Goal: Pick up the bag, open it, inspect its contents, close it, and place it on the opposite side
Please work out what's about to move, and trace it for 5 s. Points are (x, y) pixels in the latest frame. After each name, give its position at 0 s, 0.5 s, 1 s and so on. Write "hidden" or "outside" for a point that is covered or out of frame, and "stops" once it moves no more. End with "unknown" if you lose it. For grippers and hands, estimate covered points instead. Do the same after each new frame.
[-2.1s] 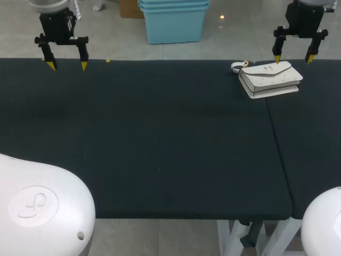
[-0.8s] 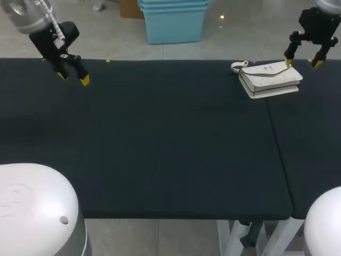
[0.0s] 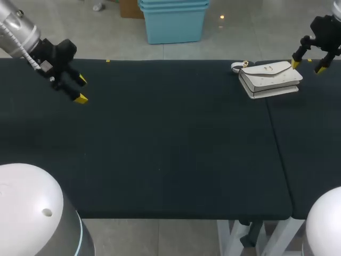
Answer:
white handbag: (269, 79) (269, 79) (269, 79) (269, 79) (269, 79) (266, 80) (260, 81) (255, 83) (249, 87) (240, 92) (234, 94)
robot's left gripper: (82, 90) (85, 94) (88, 92) stops
robot's right gripper: (307, 68) (307, 71) (306, 72) (304, 73) (300, 73) (295, 76) (286, 78) (281, 80) (276, 83) (265, 95) (265, 96)

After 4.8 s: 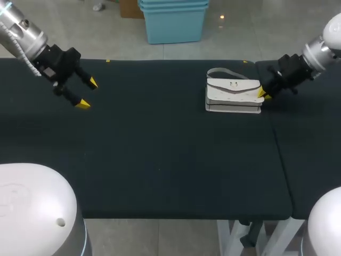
white handbag: (234, 94) (234, 94) (234, 94) (232, 95) (221, 100) (213, 103) (197, 109) (180, 115) (163, 119) (153, 120) (150, 120)
robot's right gripper: (262, 96) (269, 94) (264, 94) (259, 95) (248, 100) (246, 102) (227, 114) (207, 122) (190, 124) (180, 124) (177, 124)

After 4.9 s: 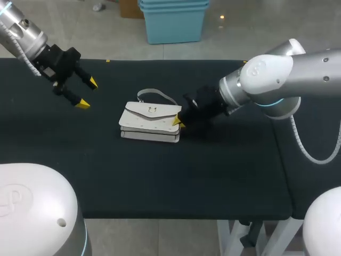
robot's left gripper: (89, 94) (89, 94) (89, 94) (90, 94) (109, 88) (115, 91) (120, 97) (126, 98) (130, 98) (134, 100) (136, 100)
robot's right gripper: (177, 124) (185, 120) (187, 114) (186, 114) (173, 120) (170, 130) (164, 136) (162, 135) (165, 132) (168, 129) (169, 128)

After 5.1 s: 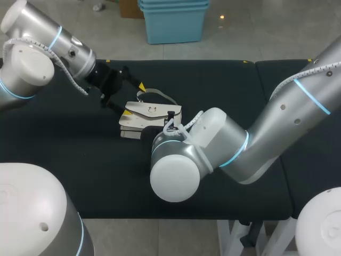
white handbag: (150, 120) (150, 120) (150, 120) (153, 118) (153, 116) (152, 116) (152, 116) (152, 116) (152, 115) (153, 112) (153, 110)
robot's left gripper: (136, 100) (139, 103) (141, 108) (145, 108) (142, 91) (142, 92) (143, 98) (148, 95) (150, 95) (150, 93) (150, 89)

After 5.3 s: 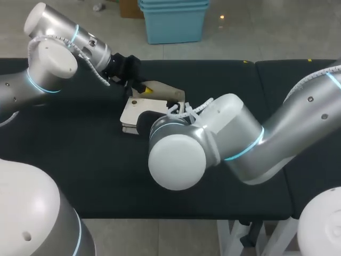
white handbag: (153, 110) (155, 107) (157, 102) (159, 98) stops
robot's left gripper: (150, 88) (152, 84) (151, 83) (153, 70) (149, 64) (150, 65) (149, 68) stops
robot's right gripper: (167, 119) (166, 115) (165, 111) (169, 89) (172, 85) (172, 83) (172, 86) (172, 91) (172, 96) (172, 93) (174, 99)

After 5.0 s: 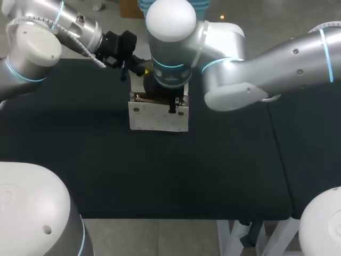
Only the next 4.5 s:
robot's left gripper: (149, 70) (147, 70) (147, 70) (147, 70) (147, 70) (147, 70) (148, 68) (150, 72) (151, 78) (151, 82)
robot's right gripper: (174, 99) (173, 103) (172, 104) (171, 104) (171, 104) (171, 102) (172, 90) (177, 92) (177, 105) (176, 111)

